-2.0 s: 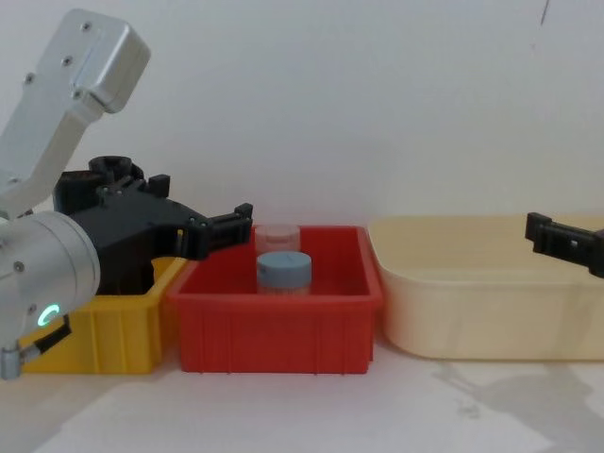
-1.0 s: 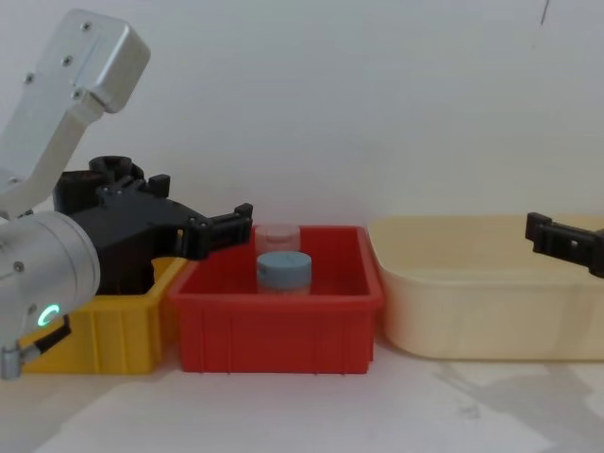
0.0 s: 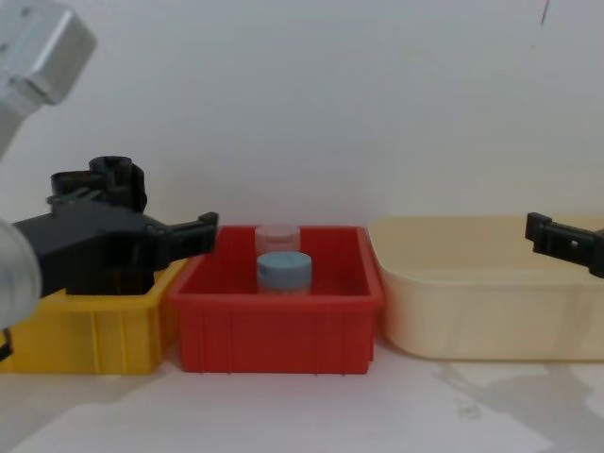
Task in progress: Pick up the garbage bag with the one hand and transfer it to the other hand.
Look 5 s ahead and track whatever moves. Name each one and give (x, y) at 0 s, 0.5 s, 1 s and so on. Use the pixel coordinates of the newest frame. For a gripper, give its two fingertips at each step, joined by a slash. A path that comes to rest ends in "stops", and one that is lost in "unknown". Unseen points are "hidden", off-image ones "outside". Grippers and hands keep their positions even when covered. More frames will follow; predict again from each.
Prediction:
black garbage bag roll: (90, 260) (90, 260) (90, 260) (89, 259) (88, 259) (84, 251) (85, 188) (123, 81) (211, 47) (309, 63) (371, 79)
left gripper: (211, 231)/(117, 200) (143, 231)/(47, 217) (106, 234)/(12, 225) (103, 227)/(22, 219) (107, 218)/(42, 210) (103, 202)/(47, 197) (104, 135)/(51, 131) (135, 23)/(86, 22) (222, 0)/(177, 0) (321, 0)/(278, 0) (387, 0)/(345, 0)
right gripper: (532, 227)/(602, 219) (532, 227)/(602, 219) (532, 227)/(602, 219) (532, 227)/(602, 219) (532, 227)/(602, 219) (532, 227)/(602, 219) (532, 227)/(602, 219) (529, 227)/(602, 217) (498, 203)/(579, 194) (442, 153)/(520, 148) (406, 136)/(481, 134)

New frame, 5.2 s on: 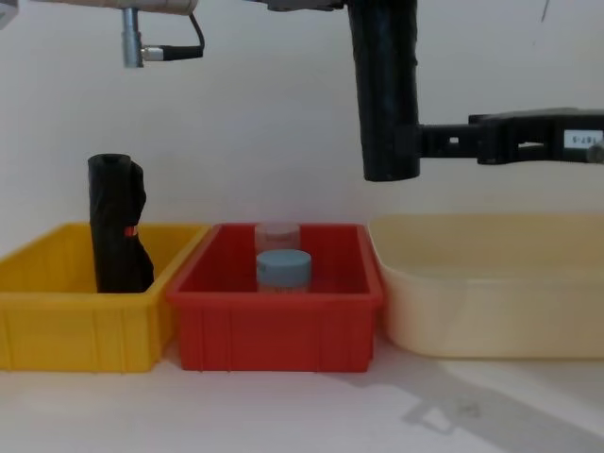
black garbage bag roll: (386, 84) (396, 87) (402, 89) (408, 89) (413, 88) (418, 83) (419, 150) (478, 250) (572, 297) stops
left gripper: (404, 0)/(362, 0) (414, 0)/(372, 0) (420, 0)/(378, 0) (421, 0)/(380, 0) (422, 0)/(380, 0) (430, 0)/(377, 2) (429, 0)/(363, 4) (391, 0)/(320, 8) (315, 2)/(243, 15) (262, 5)/(191, 18) (242, 7)/(169, 18)
right gripper: (398, 141)/(472, 138) (393, 139)/(465, 139) (394, 139)/(452, 142) (388, 144)/(427, 150) (385, 149)/(416, 155) (391, 147)/(423, 154) (410, 147)/(447, 159) (443, 161)/(485, 176) (481, 180)/(525, 194) (493, 185)/(547, 198) (486, 185)/(558, 201)

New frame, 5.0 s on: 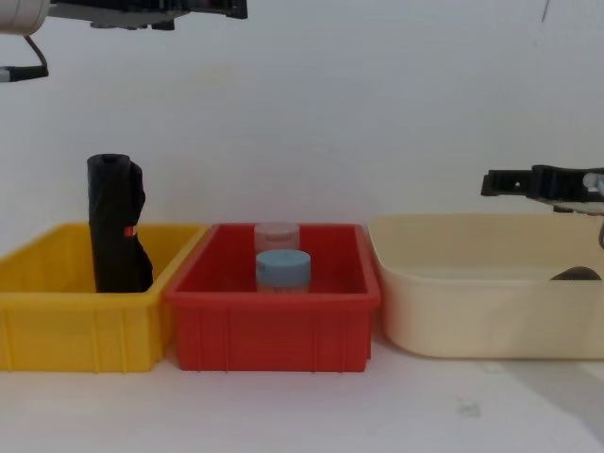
toothpick jar with blue lid: (284, 298) (284, 298) (284, 298) (284, 298) (284, 298) (284, 298) (284, 298) (287, 289) (292, 274) (309, 243) (372, 153)
left gripper: (242, 7)/(169, 18) (236, 16)/(164, 26) (231, 25)/(159, 35) (224, 38)/(153, 47) (212, 67)/(142, 72) (206, 83)/(136, 85) stops
right gripper: (486, 185)/(558, 201) (414, 189)/(483, 199) (342, 192)/(407, 196) (281, 198)/(343, 197) (260, 214)/(323, 208) (246, 232)/(308, 222) (243, 248)/(304, 235) (249, 248)/(303, 235) (257, 240)/(301, 229) (278, 214)/(314, 206) (348, 116)/(383, 115)

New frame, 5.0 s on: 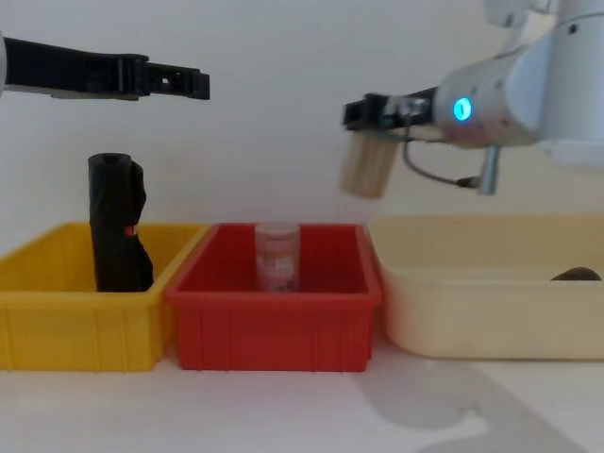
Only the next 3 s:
toothpick jar with blue lid: (372, 153) (476, 271) (468, 268) stops
left gripper: (205, 87)/(134, 88) (205, 87)/(134, 88) (205, 87)/(134, 88) (205, 87)/(134, 88) (209, 89)/(138, 91) (226, 98)/(157, 102) (246, 109)/(180, 115)
right gripper: (348, 116)/(383, 115) (478, 92)/(531, 97) (541, 122)/(602, 131) (523, 156)/(599, 165) (472, 174)/(553, 178) (437, 177)/(519, 176) (407, 176)/(491, 173)

